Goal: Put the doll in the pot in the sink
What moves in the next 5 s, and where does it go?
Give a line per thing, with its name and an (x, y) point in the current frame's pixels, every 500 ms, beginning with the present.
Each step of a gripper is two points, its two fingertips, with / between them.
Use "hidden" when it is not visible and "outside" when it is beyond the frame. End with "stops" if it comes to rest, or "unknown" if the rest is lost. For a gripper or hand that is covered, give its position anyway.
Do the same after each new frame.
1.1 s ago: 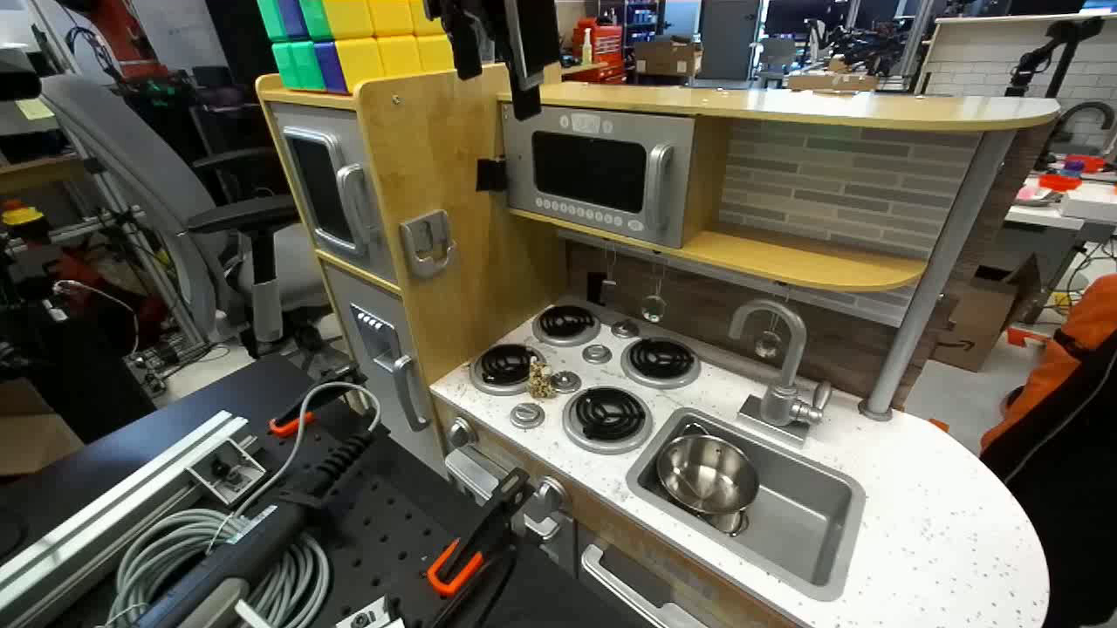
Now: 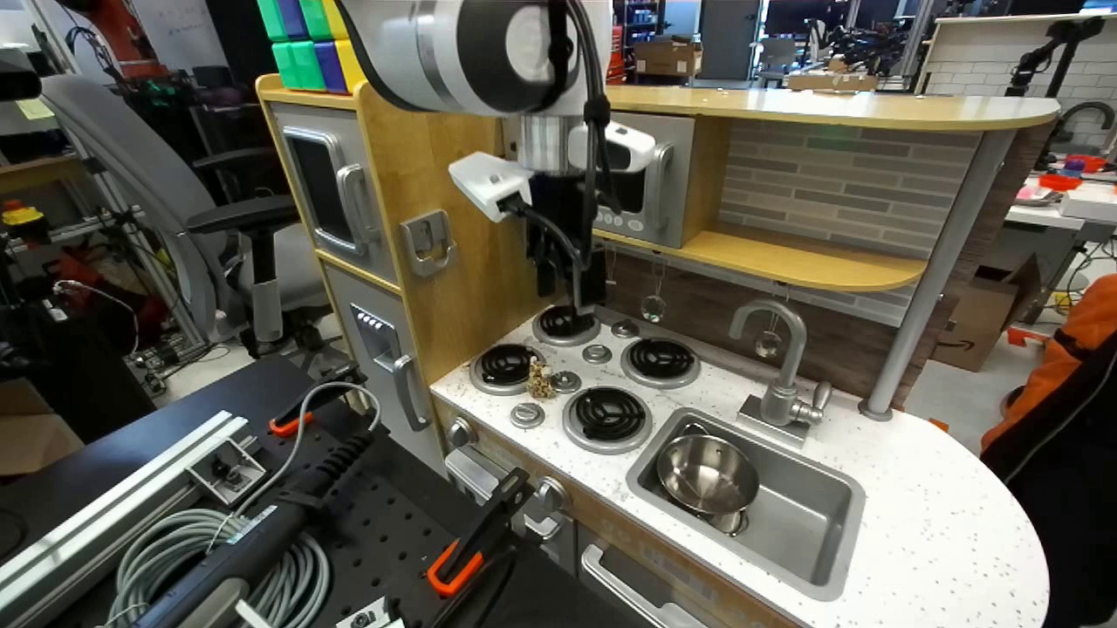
gripper: (580, 329)/(548, 297) (594, 347)/(564, 318) (572, 385)/(545, 355) (570, 387)/(545, 359) (569, 392)/(545, 365) (570, 388)/(560, 372) (558, 382)/(556, 377) (561, 382)/(558, 373) (566, 355)/(555, 326) (528, 352)/(517, 315) (522, 387)/(514, 349)

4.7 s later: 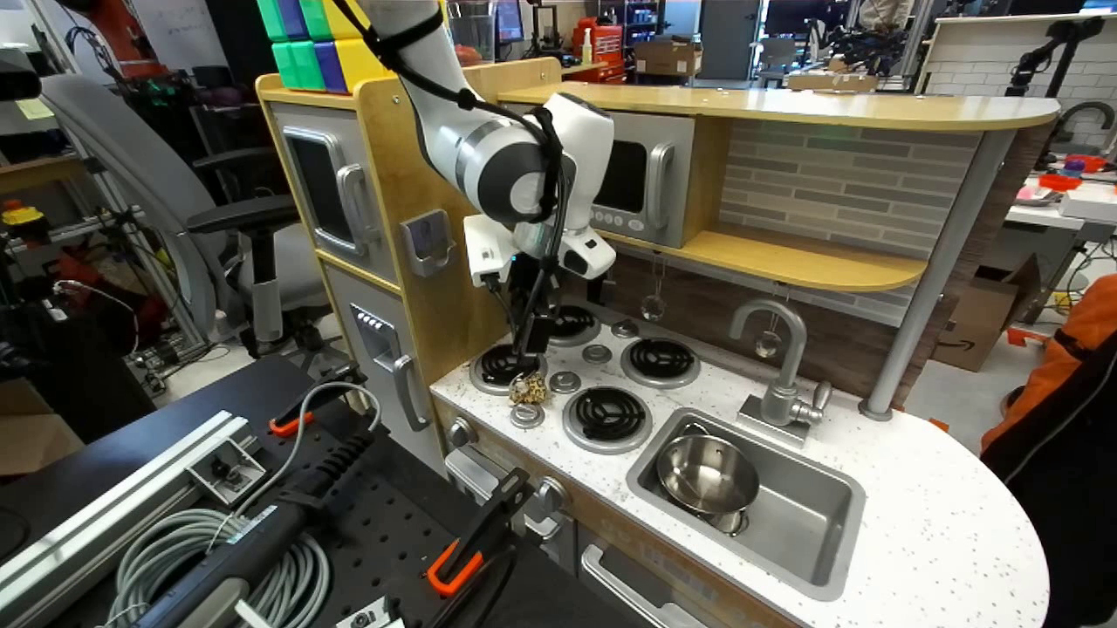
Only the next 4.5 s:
small leopard-print doll: (527, 389) (527, 389) (528, 390) (540, 383) (568, 367) (645, 355) (701, 406) (702, 442) (694, 474) (689, 492)
gripper: (524, 363)/(513, 326) (522, 397)/(515, 359) (526, 403)/(521, 369) (528, 385)/(525, 371) (550, 378)/(549, 371) (628, 358)/(627, 351) (693, 407)/(694, 399) (666, 446)/(670, 435) (643, 453)/(651, 420) (535, 448)/(539, 415)

